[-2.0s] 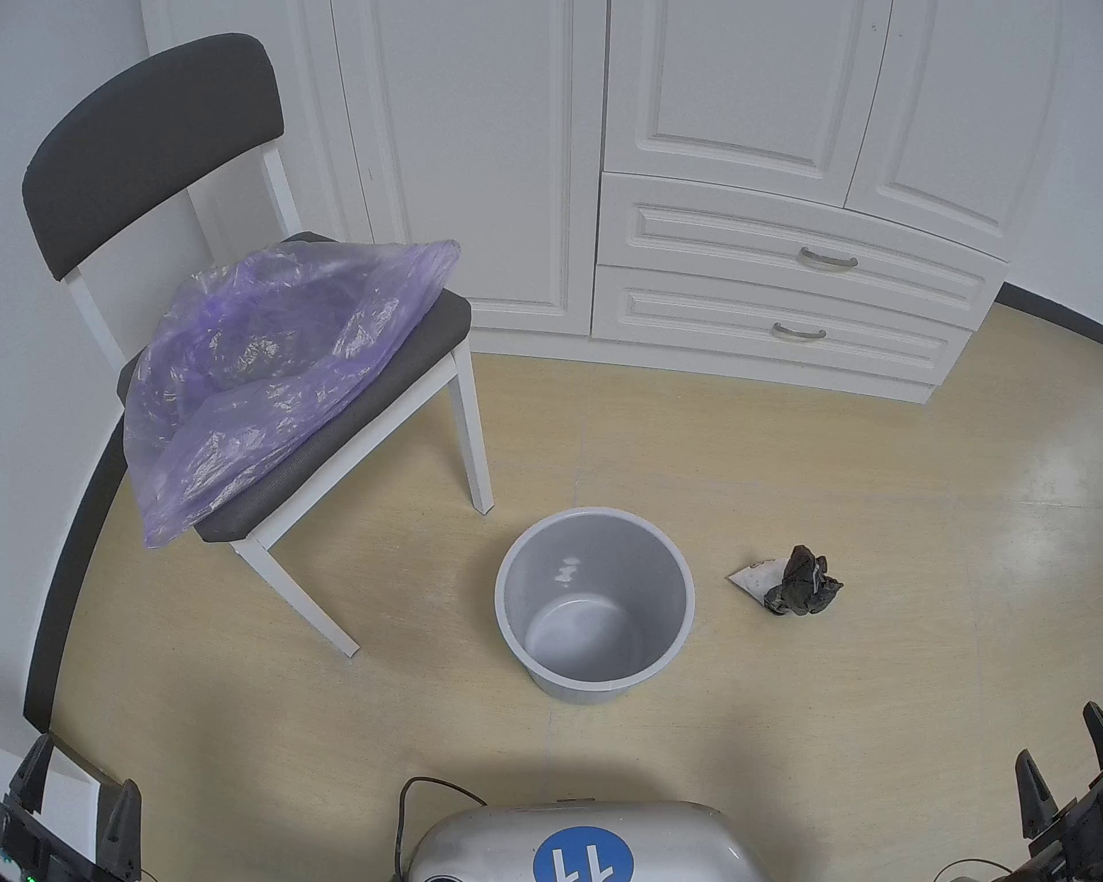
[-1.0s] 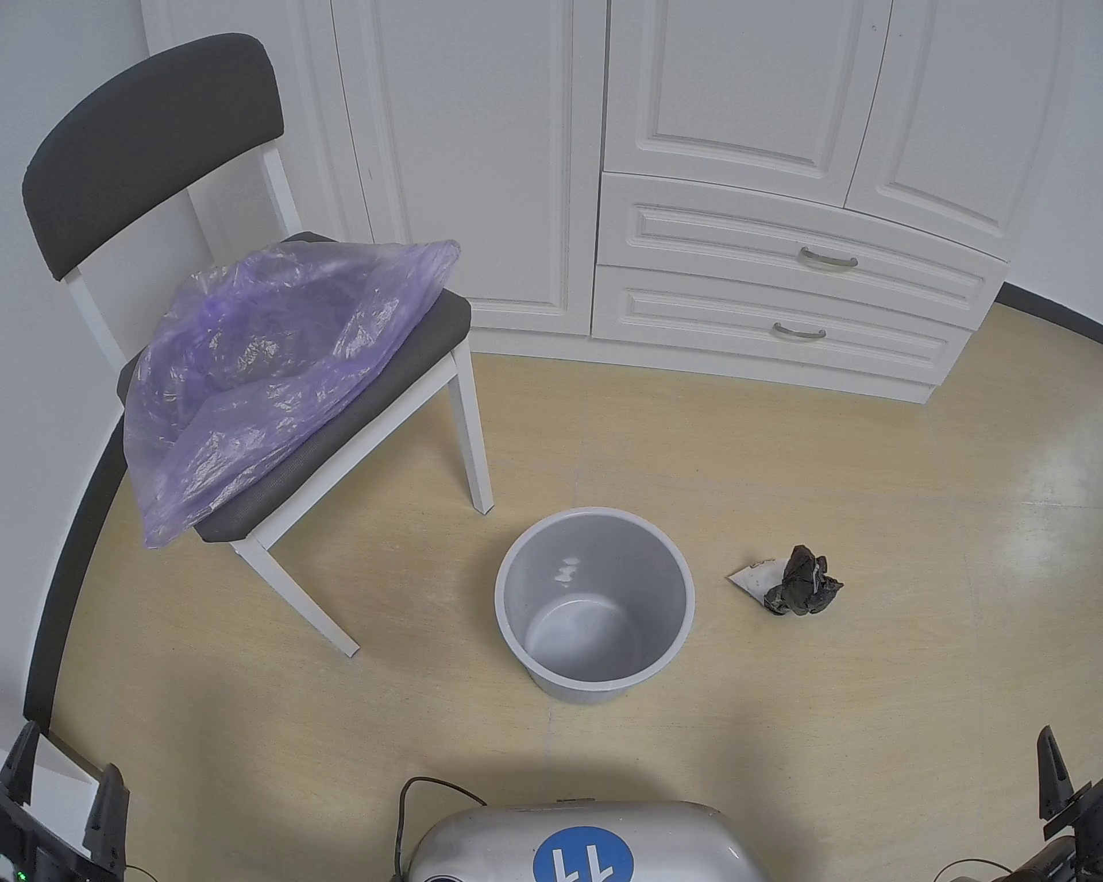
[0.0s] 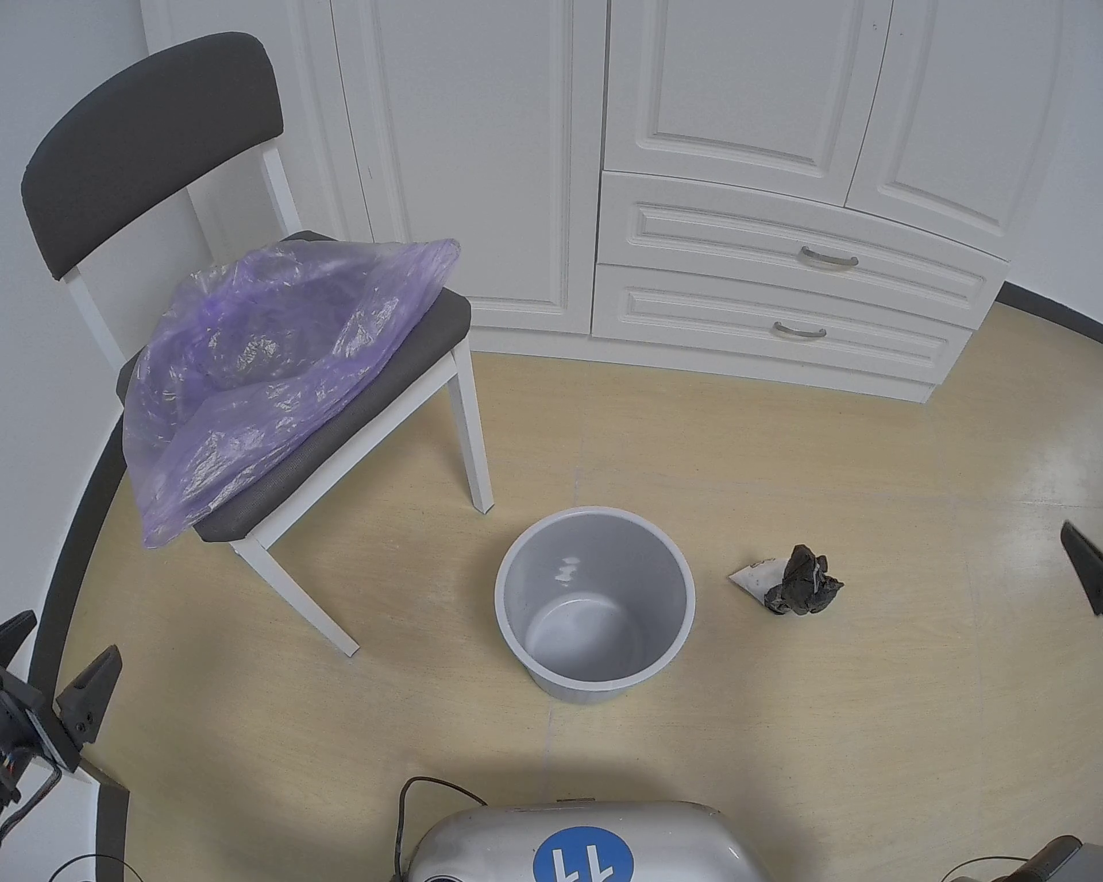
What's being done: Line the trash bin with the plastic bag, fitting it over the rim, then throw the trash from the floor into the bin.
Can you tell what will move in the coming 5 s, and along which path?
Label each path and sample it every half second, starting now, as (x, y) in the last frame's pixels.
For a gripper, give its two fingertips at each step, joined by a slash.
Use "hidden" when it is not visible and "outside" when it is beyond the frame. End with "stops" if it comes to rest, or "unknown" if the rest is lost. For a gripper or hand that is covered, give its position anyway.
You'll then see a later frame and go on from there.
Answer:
robot's left gripper: (33, 616)/(113, 648) (55, 550)/(141, 592) (88, 473)/(168, 507) (130, 470)/(211, 506) (131, 446)/(212, 478) (108, 433)/(188, 458) (97, 424)/(177, 447) (120, 444)/(200, 473) (132, 415)/(209, 450) (147, 400)/(222, 440) (182, 414)/(188, 417)
robot's right gripper: (1067, 524)/outside (1012, 489)/(1073, 471) (1002, 485)/(1064, 472) (1013, 470)/(1074, 466) stops

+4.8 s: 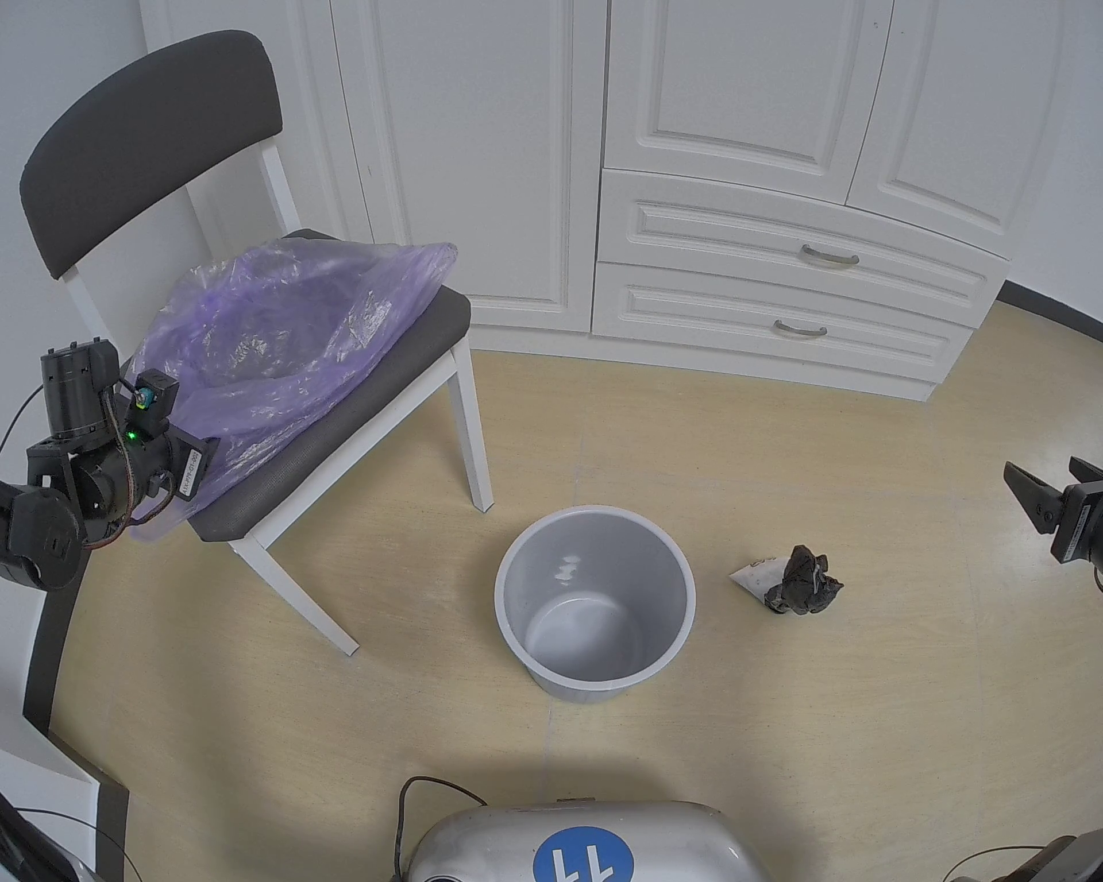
purple plastic bag: (265, 362) (271, 362) (278, 363) (288, 371) (298, 379) (326, 399) (366, 403) (380, 411) (388, 421) (397, 432) (410, 445)
robot's left gripper: (157, 406)/(212, 435) (183, 407)/(188, 410) (194, 401)/(199, 403) (208, 372)/(213, 373) (215, 396)/(220, 398) (249, 384)/(255, 384) (291, 312)/(298, 311) (299, 286)/(305, 285) (302, 270)/(309, 269) (309, 240)/(316, 238) (318, 219)/(326, 217)
robot's right gripper: (1010, 469)/(1071, 464) (1015, 459)/(1077, 451) (1016, 461)/(1083, 435) (995, 426)/(1060, 407) (943, 470)/(1010, 427) (807, 459)/(903, 434) (633, 540)/(744, 517) (569, 577)/(677, 562) (553, 557)/(652, 574) (536, 515)/(622, 566) (513, 540)/(595, 592)

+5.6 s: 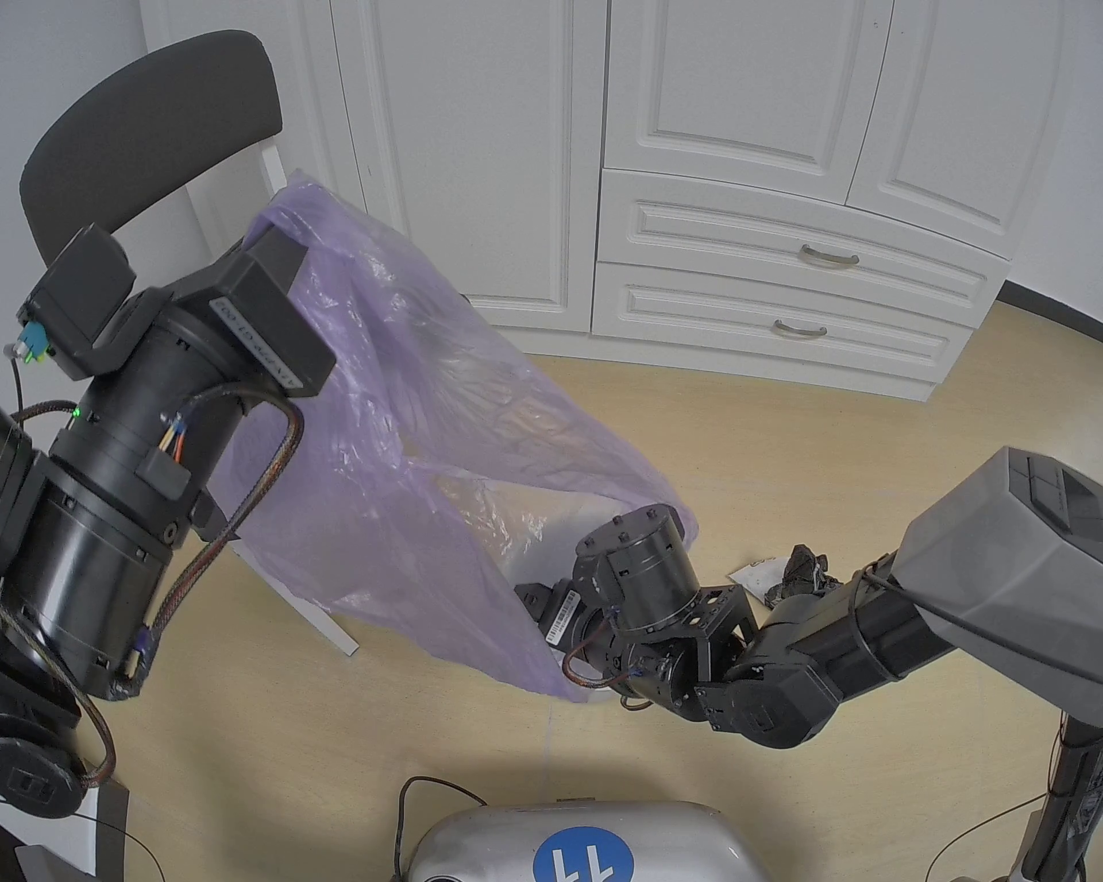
purple plastic bag: (426, 462) (420, 470) (428, 469) (372, 435) (329, 410) (343, 413) (380, 426) (395, 439) (431, 448) (542, 528) (643, 586)
robot's left gripper: (308, 202)/(315, 199) (287, 190)/(294, 187) (279, 185)/(286, 182) (244, 147)/(251, 143) (239, 129)/(245, 124) (249, 123)/(255, 117) (265, 119)/(272, 113) (280, 127)/(287, 121) (289, 153)/(297, 148) (394, 343)/(403, 343) (444, 488)/(452, 490)
robot's right gripper: (522, 595)/(608, 633) (576, 652)/(670, 663) (579, 639)/(664, 656) (557, 606)/(618, 621) (524, 686)/(586, 694) (501, 621)/(567, 649) (502, 617)/(567, 645) (539, 631)/(543, 632) (582, 633)/(585, 633) (724, 647)/(728, 646) (816, 605)/(821, 603)

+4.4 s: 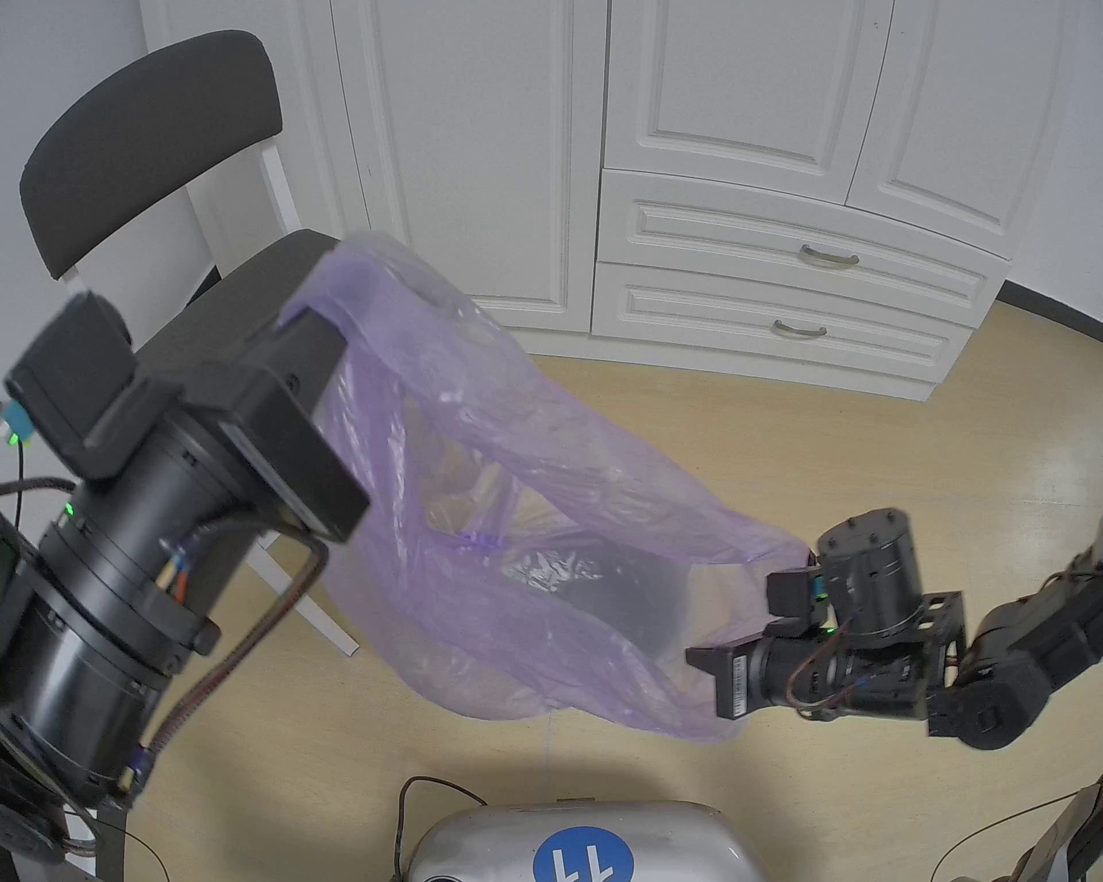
purple plastic bag: (522, 517) (623, 575) (660, 592) (648, 577) (626, 571) (600, 574) (582, 574) stops
robot's left gripper: (361, 282)/(370, 280) (441, 481)/(449, 483) (411, 478)/(418, 479) (372, 464)/(379, 465) (344, 446)/(350, 447) (371, 433)/(377, 433) (419, 412)/(424, 411) (430, 425)/(436, 424) stops
robot's right gripper: (689, 657)/(694, 656) (813, 606)/(817, 604) (844, 608)/(848, 605) (871, 621)/(875, 617) (869, 620)/(873, 616) (801, 605)/(805, 602) (739, 617)/(742, 616) (699, 644)/(770, 617) (724, 645)/(794, 619) (748, 629)/(775, 619) (767, 616)/(770, 615)

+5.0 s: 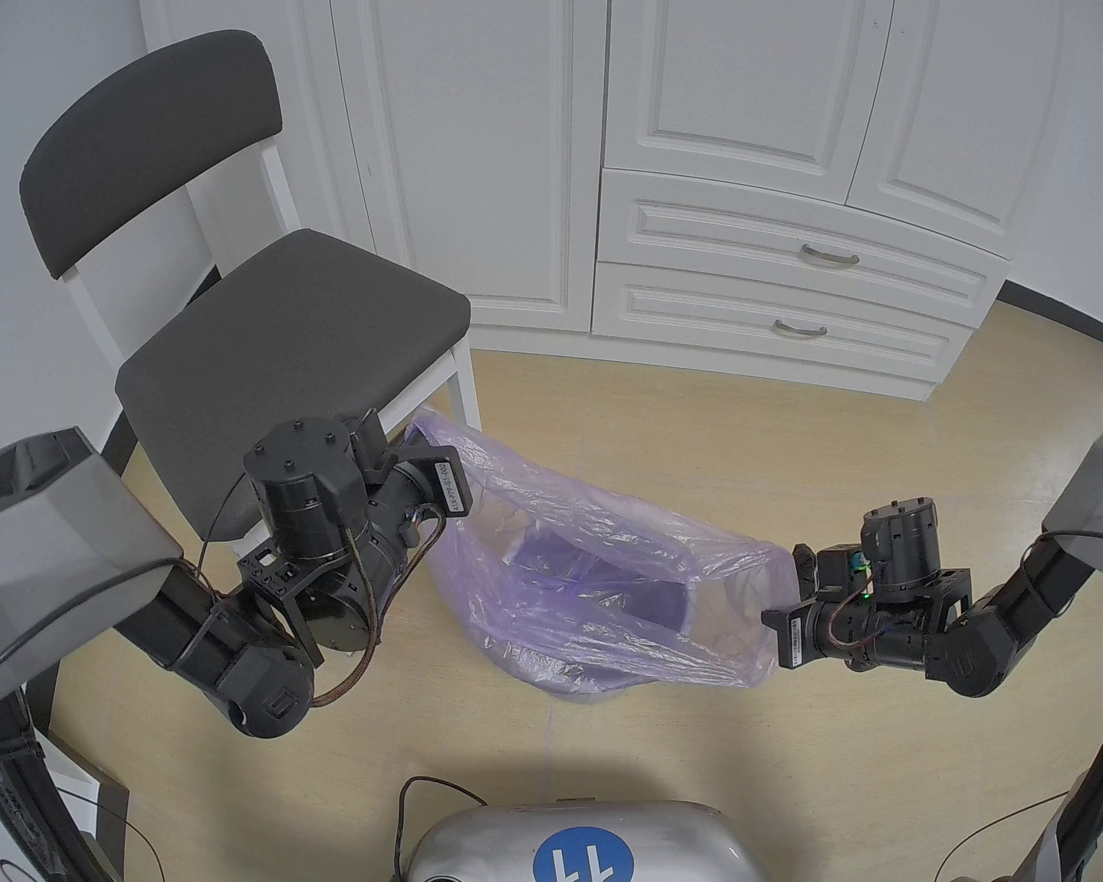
purple plastic bag: (589, 570) (605, 563) (622, 568) (608, 563) (612, 570) (601, 581) (597, 578) (593, 576) (589, 573) stops
robot's left gripper: (422, 425)/(427, 424) (384, 434)/(390, 435) (372, 442)/(378, 443) (381, 426)/(386, 427) (446, 490)/(451, 491) (450, 489)/(456, 490) (450, 480)/(456, 481) (447, 471)/(453, 472) (438, 453)/(444, 454) (436, 446)/(442, 446) (434, 444)/(439, 444)
robot's right gripper: (767, 616)/(770, 615) (842, 581)/(846, 579) (900, 569)/(903, 566) (869, 556)/(873, 554) (798, 526)/(813, 525) (752, 599)/(822, 587) (725, 641)/(799, 621) (720, 644)/(797, 648) (697, 646)/(759, 692) (695, 630)/(748, 684) (708, 625)/(749, 672)

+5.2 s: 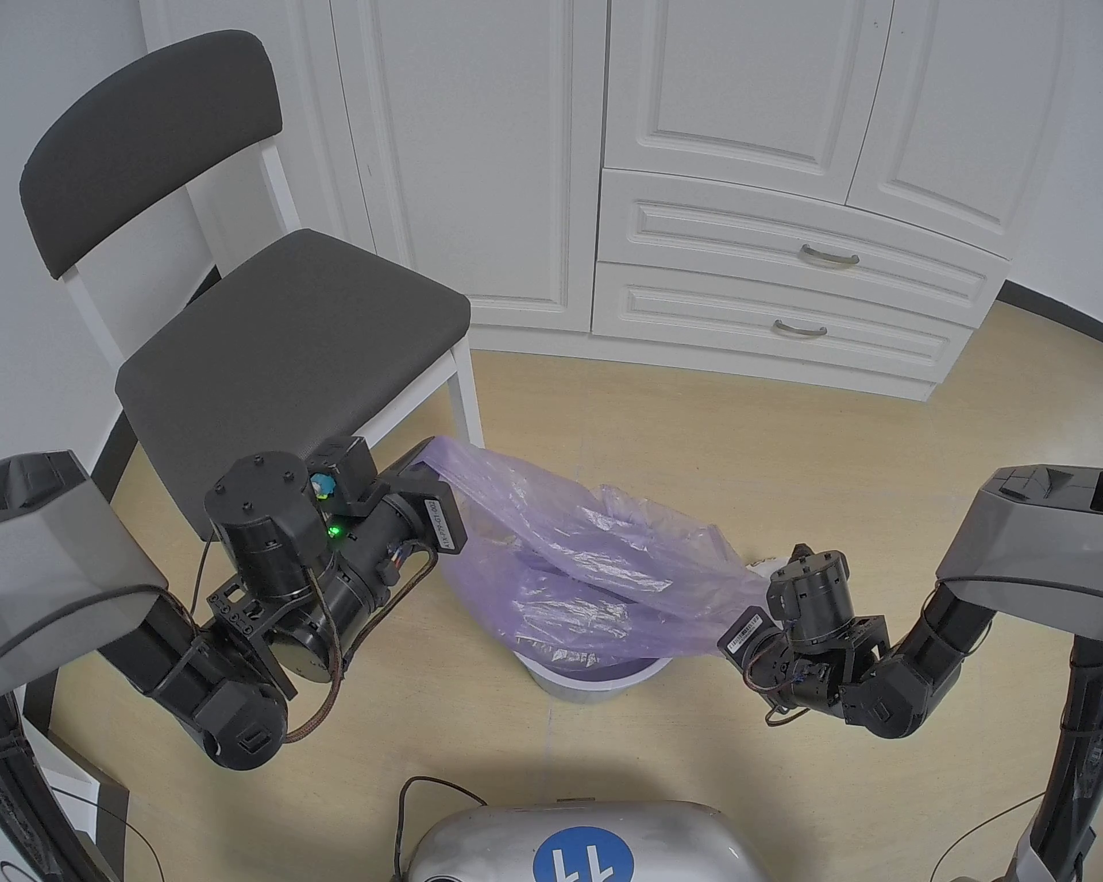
purple plastic bag: (584, 565) (593, 560) (569, 563) (556, 575) (542, 586) (529, 598) (482, 589) (455, 520) (458, 439) (467, 432) (464, 424)
robot's left gripper: (434, 445)/(439, 445) (421, 435)/(427, 435) (370, 408)/(376, 408) (371, 410)/(376, 409) (392, 419)/(397, 419) (400, 407)/(406, 407) (443, 389)/(449, 390) (490, 250)/(497, 250) (506, 204)/(513, 204) (489, 197)/(496, 196) (472, 176)/(480, 175)
robot's right gripper: (725, 646)/(732, 654) (770, 612)/(773, 613) (854, 517)/(857, 518) (794, 704)/(853, 681) (719, 830)/(804, 779) (639, 826)/(725, 781) (670, 731)/(758, 709) (655, 697)/(749, 669) (498, 743)/(610, 713) (416, 727)/(529, 716) (419, 675)/(521, 683)

